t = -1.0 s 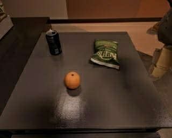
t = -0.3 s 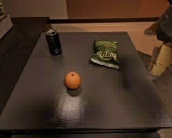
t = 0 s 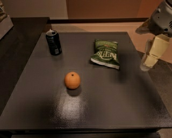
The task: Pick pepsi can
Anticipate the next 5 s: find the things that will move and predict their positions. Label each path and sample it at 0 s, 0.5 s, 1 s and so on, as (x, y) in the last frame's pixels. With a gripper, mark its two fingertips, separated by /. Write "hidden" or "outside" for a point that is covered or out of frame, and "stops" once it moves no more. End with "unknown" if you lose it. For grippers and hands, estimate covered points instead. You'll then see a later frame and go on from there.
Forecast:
robot gripper: (144, 69)/(137, 31) (126, 56)/(123, 25) (107, 52)/(109, 22) (92, 56)/(97, 26) (79, 57)/(86, 29) (69, 56)/(77, 30) (62, 55)/(70, 30) (57, 51)/(66, 28) (52, 48)/(61, 27) (50, 47)/(58, 29) (50, 45)/(53, 36)

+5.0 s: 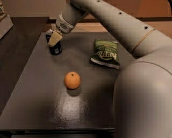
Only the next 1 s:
dark blue Pepsi can: (54, 43) (55, 39) (58, 32)
robot gripper: (50, 45)/(53, 36) (51, 42)/(54, 33) (54, 35)/(57, 26)

